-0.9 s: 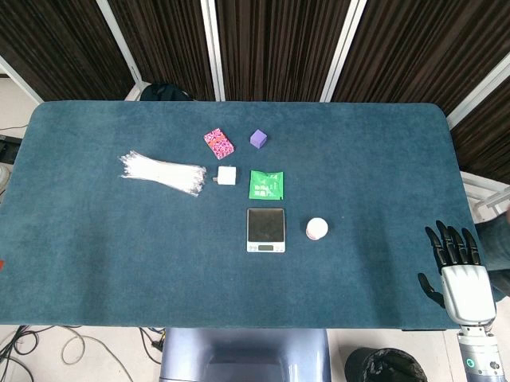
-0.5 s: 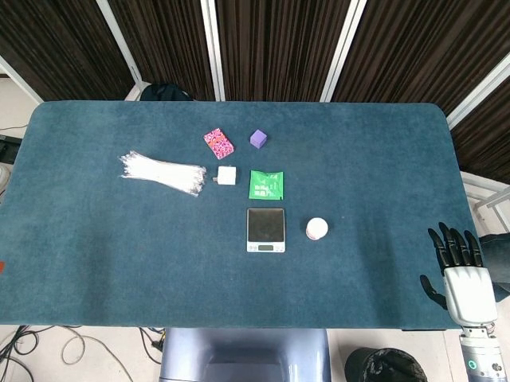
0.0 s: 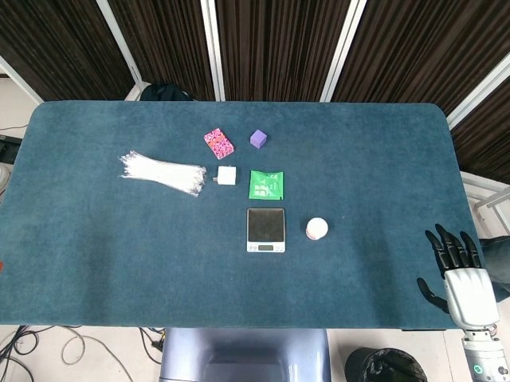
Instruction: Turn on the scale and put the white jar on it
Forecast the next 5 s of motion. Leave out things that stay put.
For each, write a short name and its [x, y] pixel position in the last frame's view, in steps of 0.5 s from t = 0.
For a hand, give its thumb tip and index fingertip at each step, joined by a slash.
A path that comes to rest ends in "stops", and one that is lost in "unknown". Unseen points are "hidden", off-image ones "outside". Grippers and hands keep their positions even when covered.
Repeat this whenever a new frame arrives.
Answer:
robot hand: [419, 279]/[426, 232] [399, 281]/[395, 232] [356, 270]/[337, 225] [321, 273]/[291, 232] [298, 271]/[266, 237] [288, 271]/[258, 242] [280, 272]/[250, 248] stops

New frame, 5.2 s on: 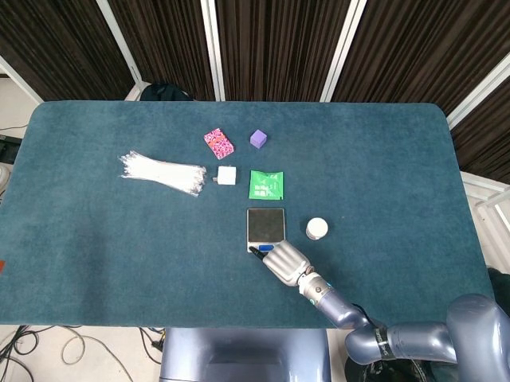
white jar: [316, 228] [316, 228] [316, 228] [316, 228] [316, 228] [316, 228] [316, 229] [312, 232] [307, 230] [286, 226] [268, 224]
robot hand: [280, 272]/[250, 248] [280, 271]/[252, 248] [274, 257]/[244, 223] [296, 241]/[272, 200] [315, 238]/[297, 199] [321, 245]/[303, 208] [320, 244]/[303, 210] [315, 244]/[304, 218] [310, 242]/[301, 216] [292, 238]/[281, 212] [275, 235]/[263, 209]

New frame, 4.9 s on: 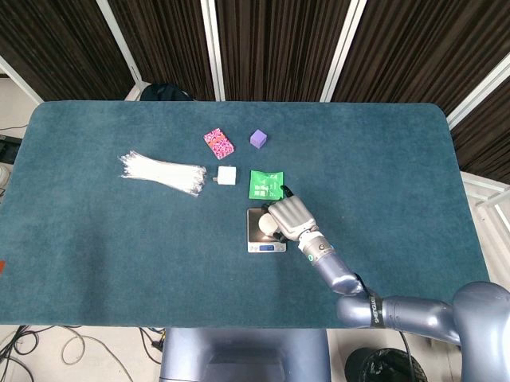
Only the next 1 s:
robot hand: [275, 235]/[264, 209] [272, 234]/[261, 208] [278, 237]/[258, 198]

